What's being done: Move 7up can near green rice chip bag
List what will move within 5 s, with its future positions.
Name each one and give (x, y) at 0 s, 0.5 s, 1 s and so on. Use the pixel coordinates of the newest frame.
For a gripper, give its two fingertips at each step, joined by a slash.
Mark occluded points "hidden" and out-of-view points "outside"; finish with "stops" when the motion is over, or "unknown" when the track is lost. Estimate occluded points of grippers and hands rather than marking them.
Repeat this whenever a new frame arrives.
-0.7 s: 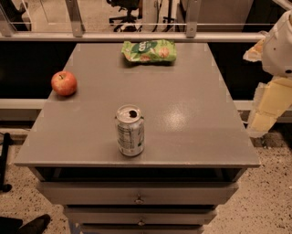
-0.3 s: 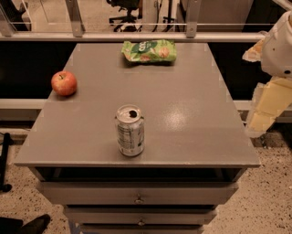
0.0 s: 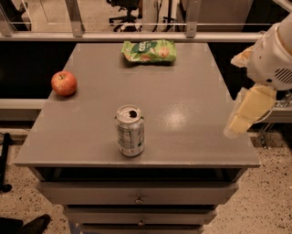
silver 7up can: (130, 131) (130, 131) (130, 131) (130, 131) (130, 131) (134, 129) (143, 122) (155, 114) (167, 105) (167, 96) (169, 73)
robot gripper with yellow fingers: (229, 134)/(233, 62) (187, 135)/(199, 72) (155, 137)/(169, 80) (132, 142)/(146, 88) (119, 154)/(130, 96) (114, 146)/(126, 103) (121, 136)/(134, 100) (134, 125)/(147, 93) (147, 114)/(161, 85) (147, 103)/(160, 77) (151, 79)/(163, 54)

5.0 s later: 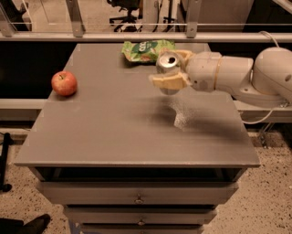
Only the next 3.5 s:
silver 7up can: (169, 73) (178, 54) (185, 46) (186, 46) (185, 49) (182, 52) stops
robot gripper with yellow fingers: (151, 79)/(163, 54) (161, 59)/(173, 37) (170, 48)/(181, 30) (171, 46)/(181, 31) (170, 48)/(181, 35) (168, 50)/(179, 38) (162, 57)/(182, 37) (170, 65)/(191, 39)

